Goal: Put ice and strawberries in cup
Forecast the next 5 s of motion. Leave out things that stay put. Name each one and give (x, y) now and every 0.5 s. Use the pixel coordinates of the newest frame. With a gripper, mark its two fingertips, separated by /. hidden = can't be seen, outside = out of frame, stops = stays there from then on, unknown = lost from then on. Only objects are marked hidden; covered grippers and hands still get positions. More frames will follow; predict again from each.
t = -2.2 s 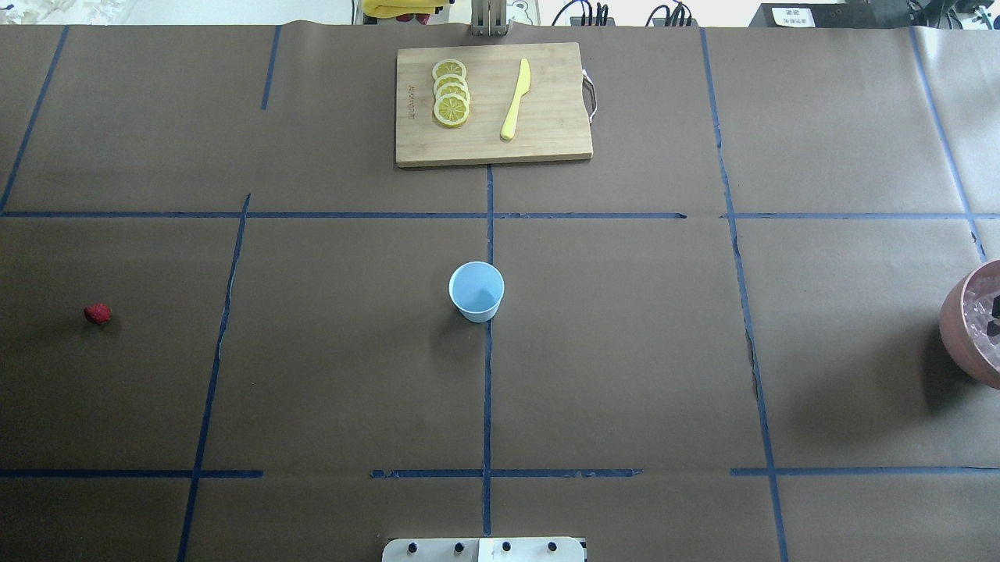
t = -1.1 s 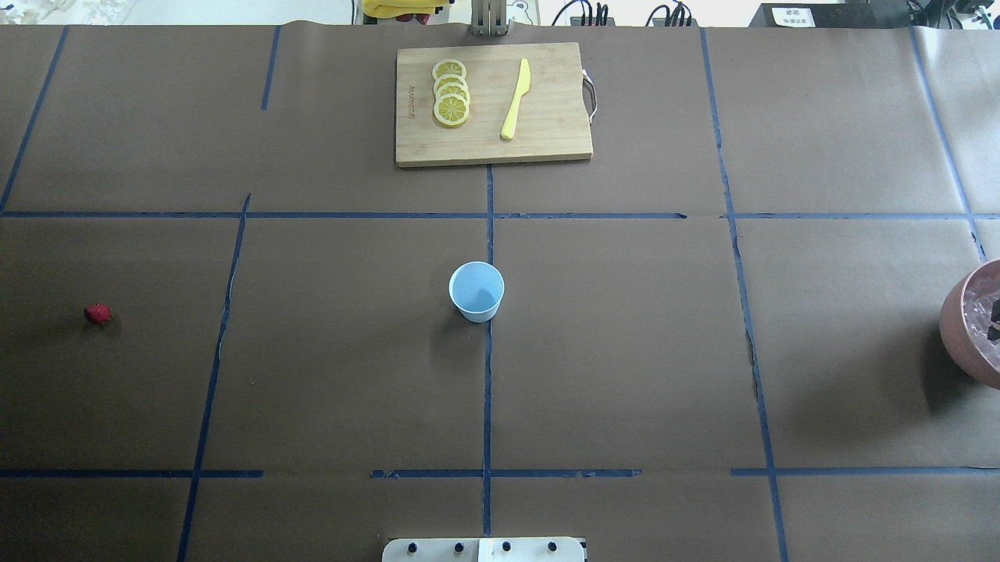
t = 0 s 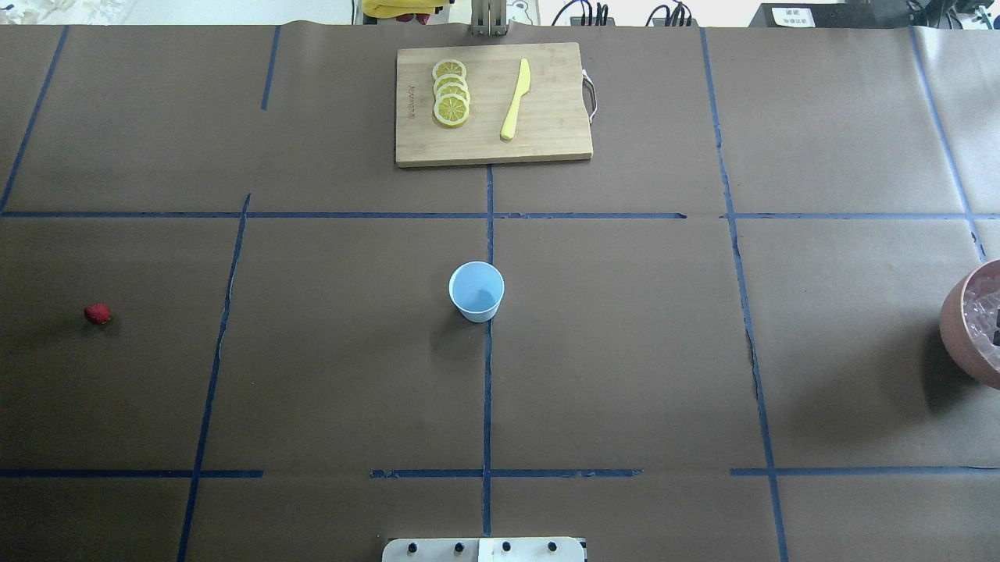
clear ice cube: (995, 333) hidden hidden (867, 258) (744, 260) (570, 279) (505, 289) (482, 295) stops
right gripper: (997, 325)/(994, 342) outside outside (856, 251)/(878, 264) (732, 254)/(754, 268) (558, 273)/(580, 288) (484, 272)/(522, 296) (450, 264)/(509, 299) (519, 230)/(581, 268) (651, 209)/(710, 241) (851, 247)/(882, 275)

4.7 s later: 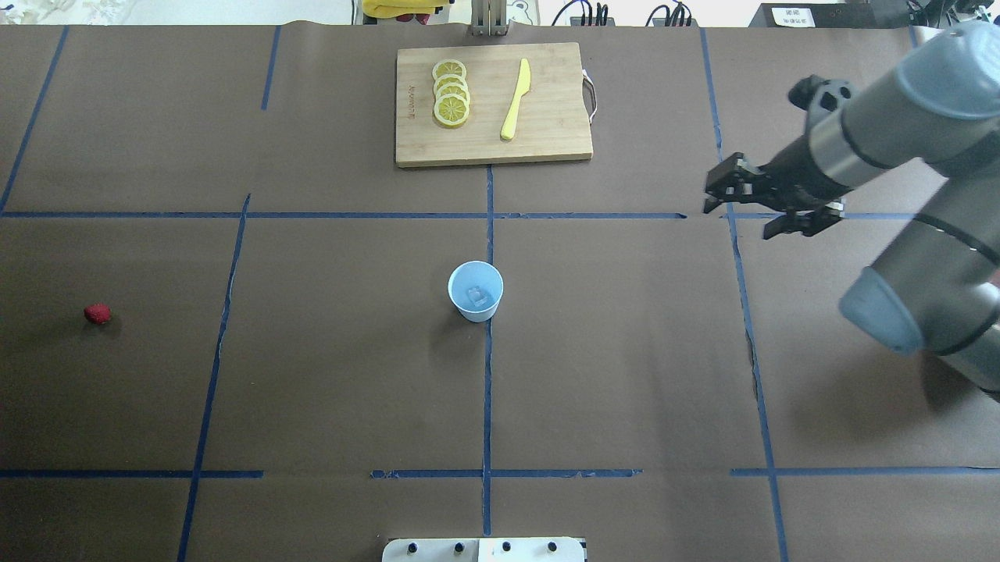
right gripper: (705, 208)/(764, 236) (968, 279)/(977, 306) outside outside outside outside outside outside outside outside (575, 273)/(595, 283)

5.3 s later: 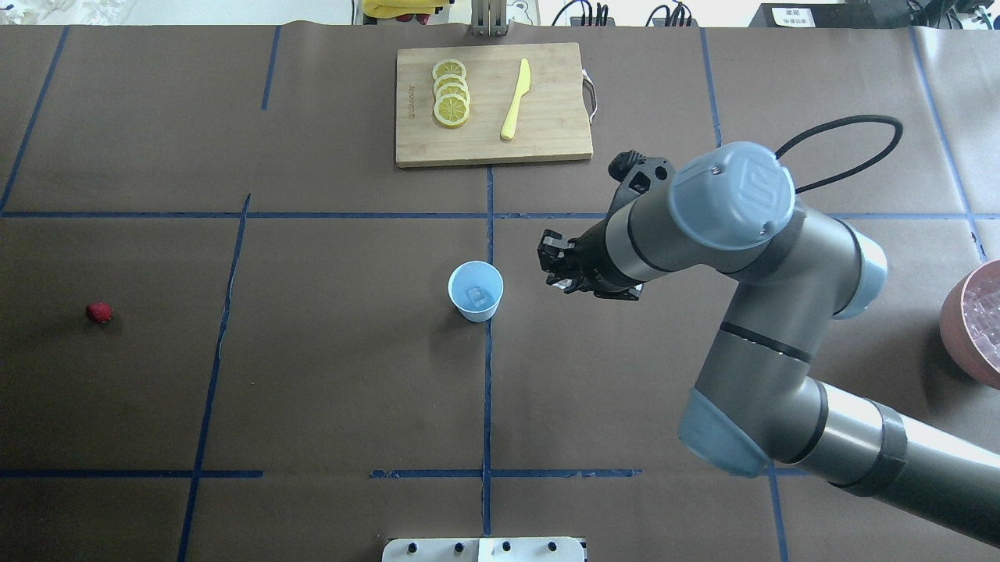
clear ice cube: (559, 284) (493, 290) (483, 295) stops
right gripper: (548, 279)/(567, 290) (481, 282)/(505, 296) (459, 267)/(512, 298) (587, 262)/(638, 286) (715, 258)/(764, 275) (847, 264)/(880, 280) (982, 279)/(988, 298) outside (986, 314)/(998, 325) stops

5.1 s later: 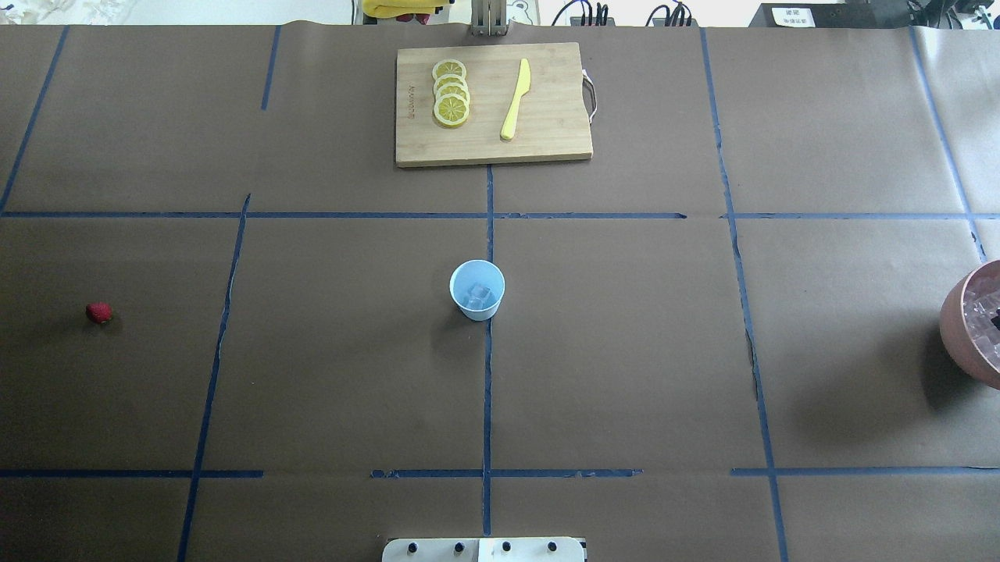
clear ice cube: (997, 326) (996, 310) (985, 292) (795, 240) (679, 256) (568, 276) (475, 292) stops
left gripper: outside outside outside outside outside outside outside outside (47, 292)/(3, 281) (107, 305)/(58, 299) (128, 309)/(77, 306)
right gripper: (991, 322)/(998, 333) (990, 305)/(998, 316) (978, 286)/(989, 298) (783, 237)/(801, 246) (665, 250)/(690, 263) (551, 266)/(584, 283) (471, 274)/(512, 296) (560, 239)/(613, 270) (648, 205)/(713, 245) (826, 199)/(892, 226) (897, 215)/(962, 234)

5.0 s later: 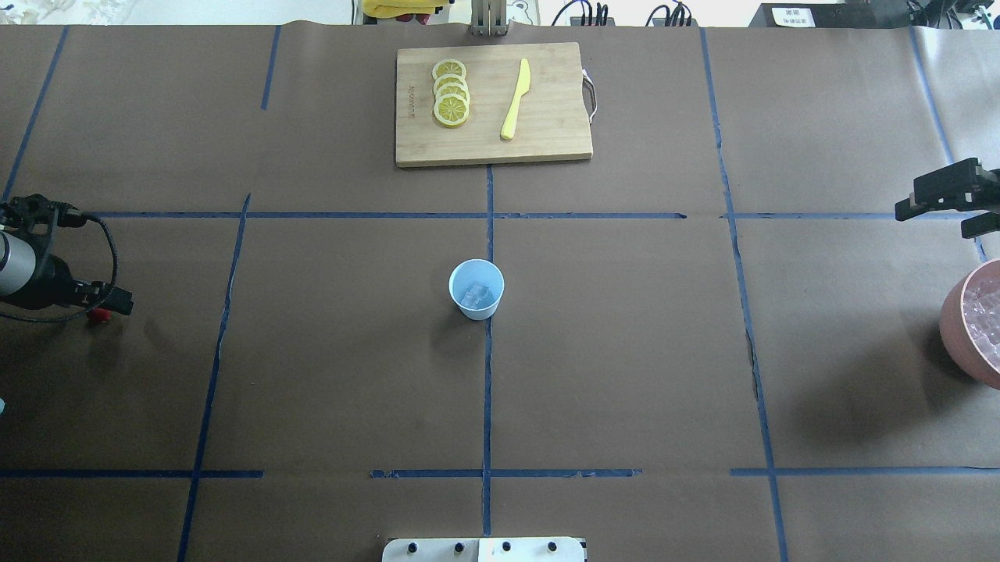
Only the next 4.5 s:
red strawberry: (98, 314) (100, 314) (113, 310) (238, 295) (363, 281) (456, 273) (465, 283) (475, 293) stops
left gripper: (128, 309)/(77, 306) (119, 312)/(86, 309) (124, 310)/(104, 307) (249, 294)/(229, 293) (374, 278)/(354, 280) (463, 266)/(438, 270) (458, 262)/(417, 271) (453, 258)/(397, 271) (331, 254)/(284, 249) (120, 191)/(87, 175)
right gripper: (897, 215)/(962, 234) (895, 212)/(961, 230) (892, 206)/(958, 226) (897, 207)/(963, 228) (901, 208)/(967, 229) (905, 210)/(971, 230) (908, 211)/(974, 230) (910, 212)/(977, 231) (958, 202)/(998, 223) outside

